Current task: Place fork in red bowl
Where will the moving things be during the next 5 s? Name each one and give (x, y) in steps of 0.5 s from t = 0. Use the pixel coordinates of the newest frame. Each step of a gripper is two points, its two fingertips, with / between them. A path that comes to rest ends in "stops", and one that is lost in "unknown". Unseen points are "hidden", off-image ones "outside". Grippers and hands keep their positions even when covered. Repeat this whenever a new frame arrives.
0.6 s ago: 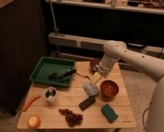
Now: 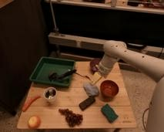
robot's right gripper: (92, 84)/(102, 77) (92, 84)/(102, 77) (92, 84)/(102, 77) (92, 84)/(102, 77) (85, 79)/(95, 70) (80, 73)/(89, 64) (80, 76)/(87, 67) (80, 79)/(87, 70) (81, 81)/(87, 72) (84, 80)/(87, 76) (86, 76)/(87, 75)

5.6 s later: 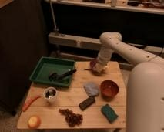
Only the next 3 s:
metal fork: (94, 70) (108, 79) (115, 84) (116, 86) (118, 89) (117, 88) (116, 87)
robot's right gripper: (98, 70)/(99, 70) (113, 78)/(114, 77) (131, 89)/(132, 88) (137, 93)/(138, 92) (126, 89)/(127, 89) (124, 89)/(124, 89) (119, 88)/(125, 85)

